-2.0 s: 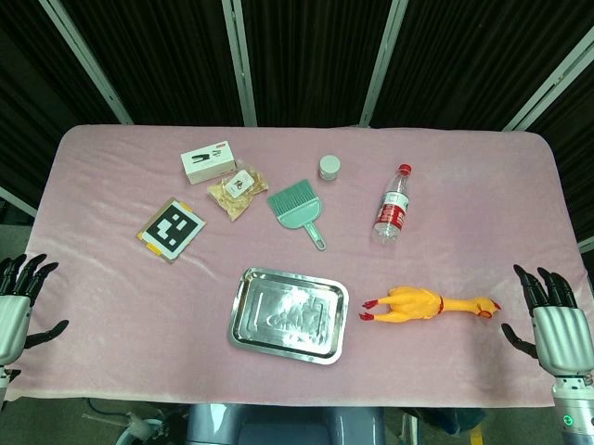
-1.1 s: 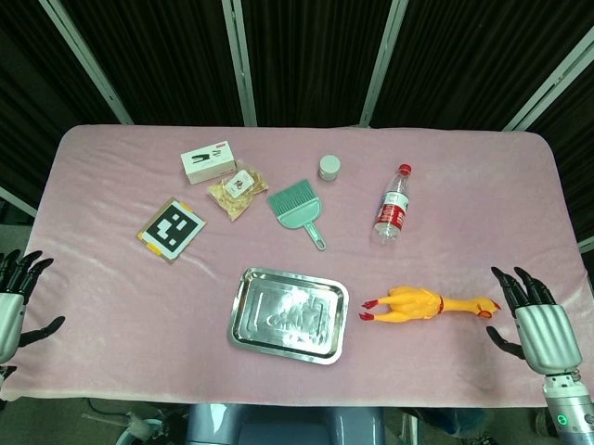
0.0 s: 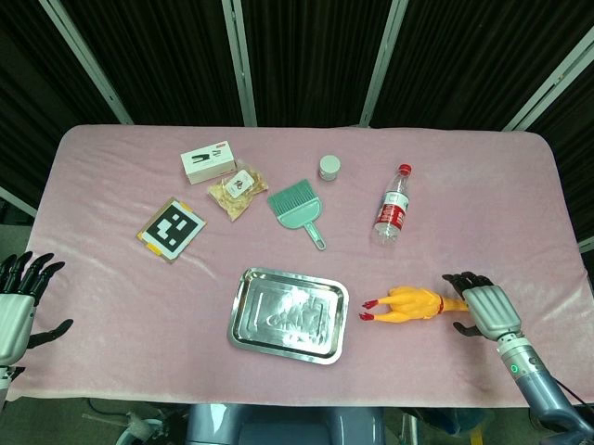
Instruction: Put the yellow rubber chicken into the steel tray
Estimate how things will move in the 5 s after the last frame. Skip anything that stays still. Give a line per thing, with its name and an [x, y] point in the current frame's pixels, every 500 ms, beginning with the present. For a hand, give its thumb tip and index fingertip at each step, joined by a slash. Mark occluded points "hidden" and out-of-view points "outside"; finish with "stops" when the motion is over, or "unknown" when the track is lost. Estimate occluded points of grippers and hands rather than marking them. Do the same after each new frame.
yellow rubber chicken: [424, 304] [424, 304] [423, 309] [418, 311] [410, 296] [397, 290] [392, 272] [391, 262] [363, 278] [344, 281] [344, 277]
steel tray: [289, 315] [289, 315] [289, 315] [289, 315] [286, 316] [275, 321] [266, 322] stops
left robot hand: [72, 321]/[64, 263] [71, 322]/[62, 264] [71, 322]/[64, 265] [75, 321]/[69, 265] [89, 321]/[87, 265] [118, 320]/[124, 266] [145, 317]/[155, 264] [155, 307]/[165, 255] [230, 292]/[252, 239] [294, 311]/[321, 259] [305, 305]/[329, 252]
right robot hand: [454, 324]/[443, 276] [456, 321]/[446, 286] [452, 318]/[451, 301] [447, 317]/[449, 304] [434, 312]/[441, 300] [421, 307]/[429, 295] [417, 287]/[426, 275] [416, 278]/[425, 267] [390, 294]/[398, 281] [371, 295]/[380, 282] [369, 294]/[379, 282]

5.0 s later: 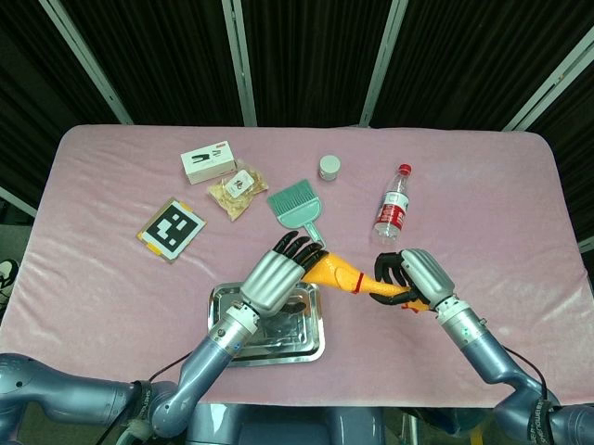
yellow rubber chicken: [344, 277] [344, 282] [343, 283] [344, 283] [345, 283] [346, 280] [346, 281] [347, 280] [348, 280] [353, 273] [357, 270]
left robot hand: [305, 305]/[329, 252] [318, 296]/[337, 251] [323, 290]/[338, 258] [326, 289]/[337, 262] [327, 292]/[343, 250] [332, 299]/[343, 242] [331, 295]/[340, 249] [329, 289]/[336, 259] [329, 289]/[337, 259] [329, 284]/[337, 226] [316, 289]/[317, 219]
right robot hand: [369, 294]/[379, 282] [369, 299]/[378, 286] [367, 300]/[376, 287] [368, 301]/[378, 288] [370, 299]/[380, 285] [371, 296]/[380, 283] [370, 297]/[380, 284] [370, 297]/[381, 284] [371, 297]/[381, 284] [377, 290]/[388, 278] [381, 287]/[392, 275]

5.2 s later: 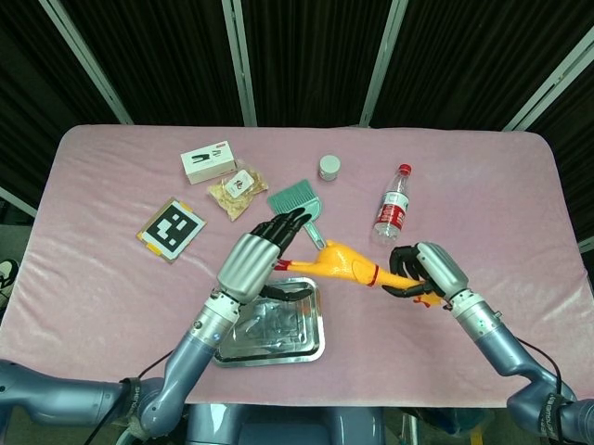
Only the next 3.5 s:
yellow rubber chicken: [358, 269] [329, 300] [295, 314] [267, 320] [260, 326] [263, 330] stops
left robot hand: [312, 291]/[311, 216] [214, 269]/[210, 193] [180, 264]/[169, 192] [172, 264]/[159, 193] [171, 264]/[157, 194] [170, 262]/[155, 192] [167, 260]/[151, 190] [142, 263]/[123, 194]
right robot hand: [382, 286]/[394, 274] [356, 312]/[365, 298] [324, 321]/[331, 307] [296, 325]/[302, 311] [290, 330]/[293, 316] [290, 335]/[273, 287] [292, 327]/[269, 265] [348, 284]/[339, 243]

